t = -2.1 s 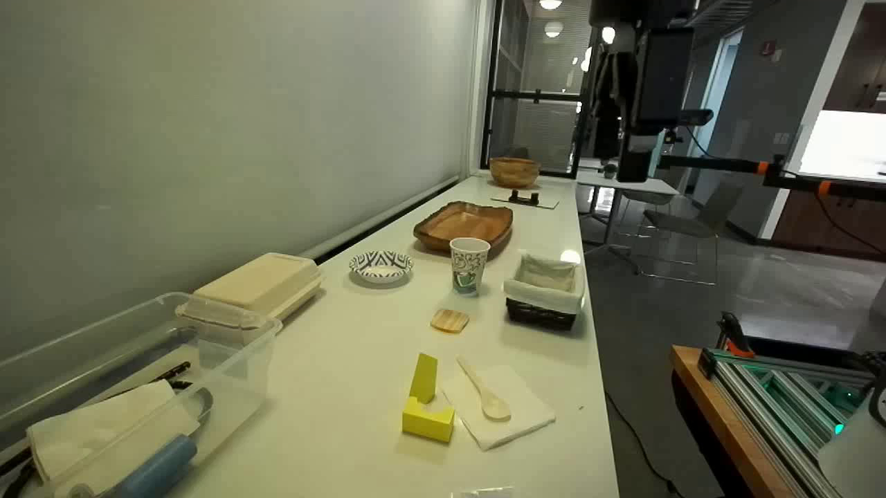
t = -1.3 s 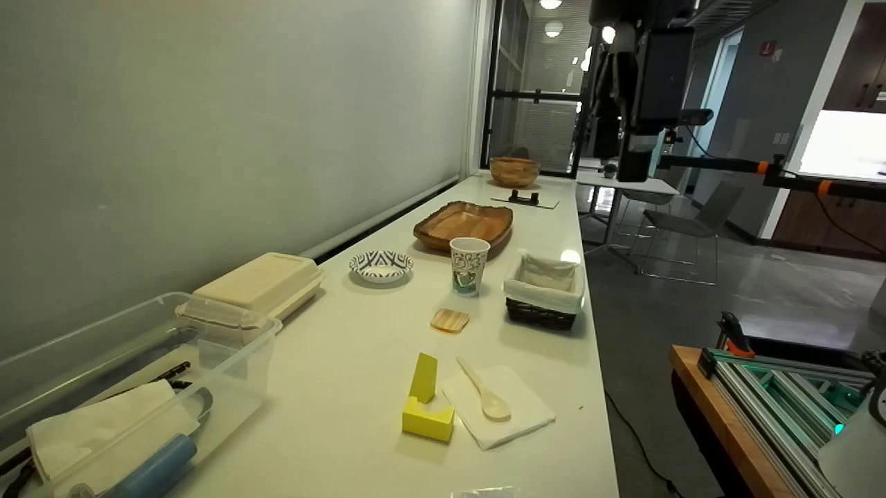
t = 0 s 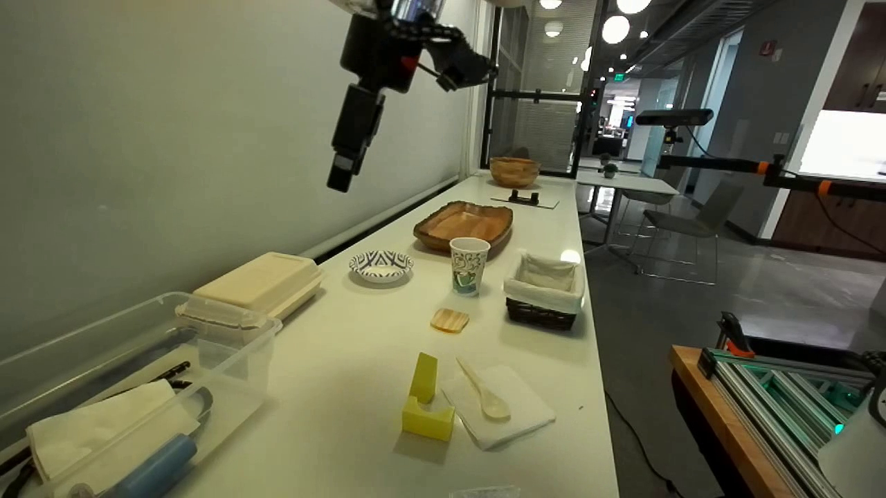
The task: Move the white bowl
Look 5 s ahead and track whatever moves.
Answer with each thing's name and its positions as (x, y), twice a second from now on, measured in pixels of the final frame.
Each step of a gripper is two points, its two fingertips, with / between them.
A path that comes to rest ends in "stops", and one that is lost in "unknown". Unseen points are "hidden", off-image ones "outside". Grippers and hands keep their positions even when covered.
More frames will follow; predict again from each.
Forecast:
beige clamshell takeout container: (257, 295) (257, 295) (257, 295) (257, 295) (257, 295) (257, 295) (257, 295) (258, 295) (264, 296) (275, 297) (289, 297)
gripper: (349, 173)/(339, 190) (298, 189)/(276, 207) (293, 182)/(270, 199) (276, 201)/(248, 220) (256, 231)/(224, 249) (243, 241)/(209, 258) (235, 251)/(199, 268) (243, 260)/(208, 277) (249, 263)/(216, 280) (273, 259)/(244, 280) (303, 265)/(275, 286)

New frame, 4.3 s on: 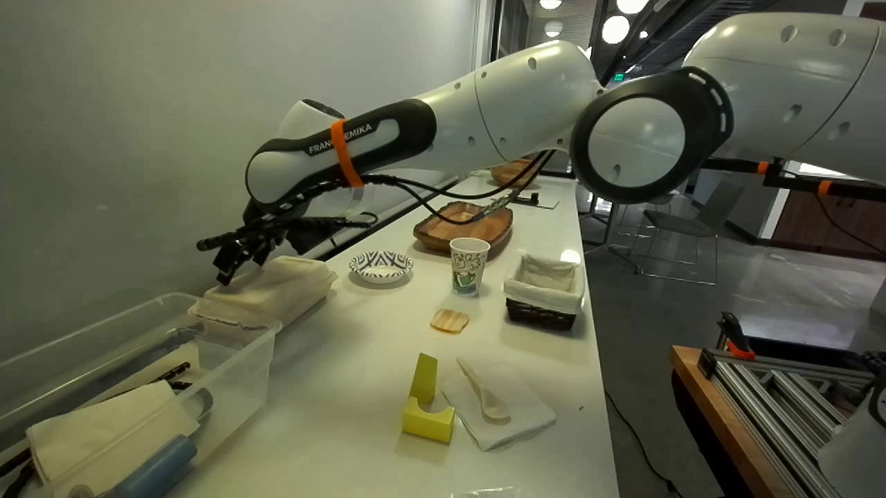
beige clamshell takeout container: (269, 297) (283, 297) (297, 296) (306, 296) (306, 296) (306, 296) (306, 296) (306, 296) (306, 296) (305, 297) (321, 302)
gripper: (258, 262)/(227, 281) (290, 260)/(262, 282) (318, 269)/(289, 290) (330, 266)/(298, 285) (319, 255)/(277, 268) (322, 259)/(275, 272) (327, 281)/(274, 290) (322, 282)/(270, 284) (321, 286)/(270, 287) (321, 290)/(269, 293) (342, 288)/(290, 301)

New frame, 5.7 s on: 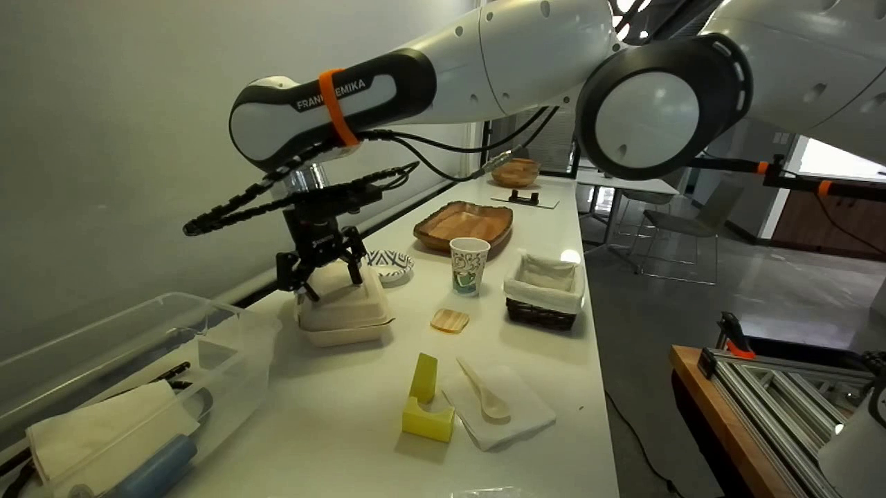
gripper: (359, 282)/(320, 305) (361, 276)/(338, 297) (373, 273)/(367, 287) (372, 262)/(363, 276) (367, 245)/(342, 258) (361, 240)/(328, 256) (354, 251)/(314, 263) (353, 261)/(313, 273) (345, 268)/(310, 283) (338, 274)/(314, 291) (323, 280)/(313, 299)

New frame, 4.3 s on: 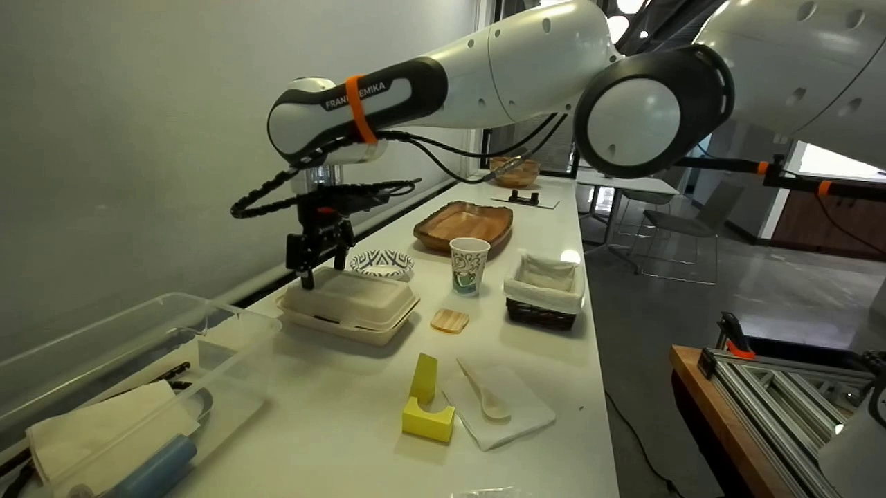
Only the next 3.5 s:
gripper: (342, 272)/(313, 288) (328, 278)/(314, 296) (311, 285)/(313, 303) (307, 293)/(328, 307) (316, 301)/(353, 306) (306, 256)/(342, 267) (340, 184)/(361, 195) (386, 162)/(391, 172)

